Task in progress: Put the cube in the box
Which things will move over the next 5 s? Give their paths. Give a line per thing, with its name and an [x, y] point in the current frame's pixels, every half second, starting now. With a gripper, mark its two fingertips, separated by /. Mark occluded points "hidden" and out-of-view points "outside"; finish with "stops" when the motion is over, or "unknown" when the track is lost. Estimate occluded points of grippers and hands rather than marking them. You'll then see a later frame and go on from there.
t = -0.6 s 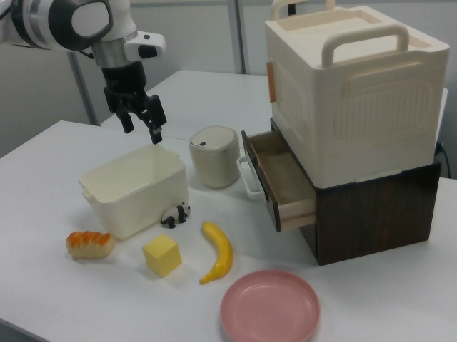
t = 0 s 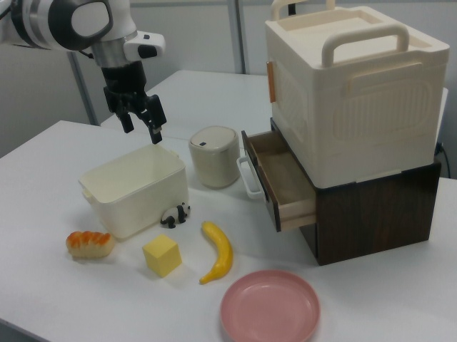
gripper: [157, 142]/[131, 132] [157, 142]/[131, 132] [156, 143]/[130, 134] [162, 164]/[136, 153] [162, 179]/[138, 168] [174, 203]/[150, 189] [178, 219]/[154, 206] [177, 232]/[153, 219] [174, 240]/[150, 228] [172, 253]/[148, 240] [170, 258]/[149, 248]

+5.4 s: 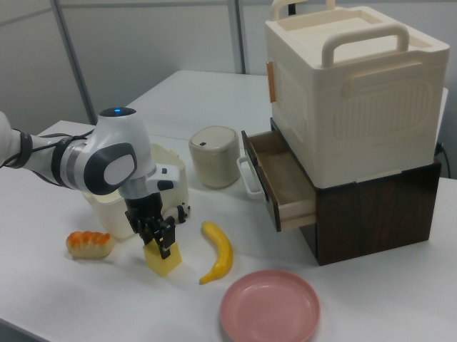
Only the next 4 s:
yellow cube: [162, 255] [165, 238] [157, 212] [142, 180] [132, 160] hidden hidden hidden hidden
gripper: [166, 257]/[152, 250] [168, 251]/[154, 244] [173, 195]/[158, 188] [150, 151]/[135, 147] [137, 162]/[111, 156] [136, 160]/[108, 154] [136, 140]/[109, 132] [148, 146]/[121, 137] [151, 148]/[124, 139]

